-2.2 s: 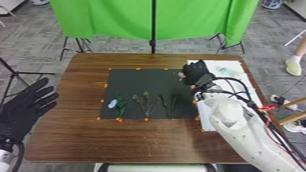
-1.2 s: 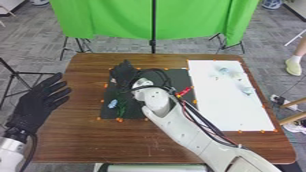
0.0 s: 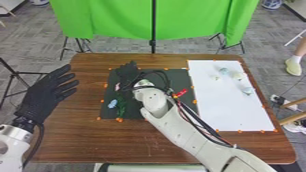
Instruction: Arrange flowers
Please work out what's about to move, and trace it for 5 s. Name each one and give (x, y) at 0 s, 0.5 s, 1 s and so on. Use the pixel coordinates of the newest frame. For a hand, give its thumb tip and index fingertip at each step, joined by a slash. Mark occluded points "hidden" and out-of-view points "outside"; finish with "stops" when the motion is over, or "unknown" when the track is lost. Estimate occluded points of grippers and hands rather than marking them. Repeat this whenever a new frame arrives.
light blue flower head: (247, 90) hidden hidden (247, 90) (247, 90) hidden hidden (161, 72) (147, 82) (139, 88) (139, 90)
left: (76, 90)/(78, 82) (73, 95)/(74, 87) (69, 101)/(70, 93) (68, 102)/(69, 94) (67, 102)/(69, 94) (67, 102)/(68, 94) (67, 103)/(68, 95) (70, 103)/(72, 95) (73, 103)/(75, 95) stops
right: (121, 88)/(117, 75) (149, 71)/(148, 58) (177, 54)/(179, 41) (229, 71)/(232, 59) (249, 93)/(252, 81) (246, 95)/(249, 87) (219, 83)/(221, 76) (161, 76)/(159, 68) (147, 85)/(144, 78) (138, 92)/(135, 84) (138, 93)/(134, 82)

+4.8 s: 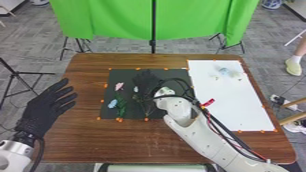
small cream flower head: (216, 78) (216, 78) (216, 78) (216, 78) (216, 78) (216, 78) (216, 78) hidden hidden hidden (160, 80)
right: (138, 93)/(135, 84) (141, 85)/(139, 74) (174, 74)/(176, 62) (216, 77)/(221, 65) (216, 83)/(221, 71) (215, 83)/(220, 73) (214, 82)/(218, 74) (211, 82)/(216, 74) (210, 82)/(214, 74) (195, 81)/(197, 72) (159, 84)/(157, 76)

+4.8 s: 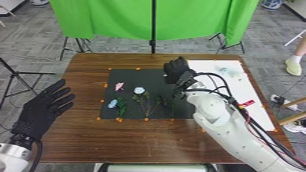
small cream flower head: (168, 76) (148, 86) (152, 89) (152, 91) (152, 95) stops
large white flower head: (239, 76) (239, 76) (239, 76) (239, 76) (239, 76) (239, 76) (239, 76) (240, 76) (228, 75) (186, 76) (166, 83)
right: (166, 81)/(165, 72) (148, 90)/(144, 82) (152, 93)/(148, 84) (152, 94)/(149, 86) (153, 96)/(148, 86) (168, 80)/(164, 65) (205, 82)/(205, 69) (236, 84)/(239, 72) (225, 81)/(226, 72) (185, 80)/(183, 71) (165, 87)/(162, 77)

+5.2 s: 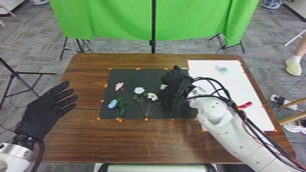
pale teal flower head: (224, 71) (224, 71) hidden hidden hidden (204, 80) (186, 98) (182, 103) stops
left: (76, 105)/(77, 97) (76, 105)/(77, 97) (76, 105)/(77, 97) (76, 105)/(77, 97) (76, 106)/(77, 97) (76, 106)/(77, 98) (77, 106)/(78, 97) (77, 105)/(78, 97) (77, 105)/(78, 97) (73, 102)/(73, 94) (72, 100)/(70, 90)
right: (166, 91)/(163, 81) (163, 89)/(163, 75) (181, 85)/(182, 74) (200, 82)/(202, 73) (218, 78)/(221, 72) (201, 83)/(202, 76) (184, 101)/(184, 93) (181, 105)/(181, 97) (183, 99)/(181, 89) (205, 87)/(205, 77) (213, 84)/(216, 76)

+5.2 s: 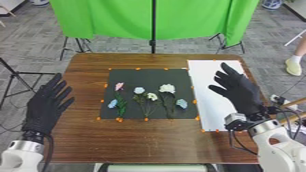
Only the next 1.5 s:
left: (74, 99)/(71, 88) (86, 97)/(82, 86) (86, 98)/(84, 87) (86, 99)/(86, 89)

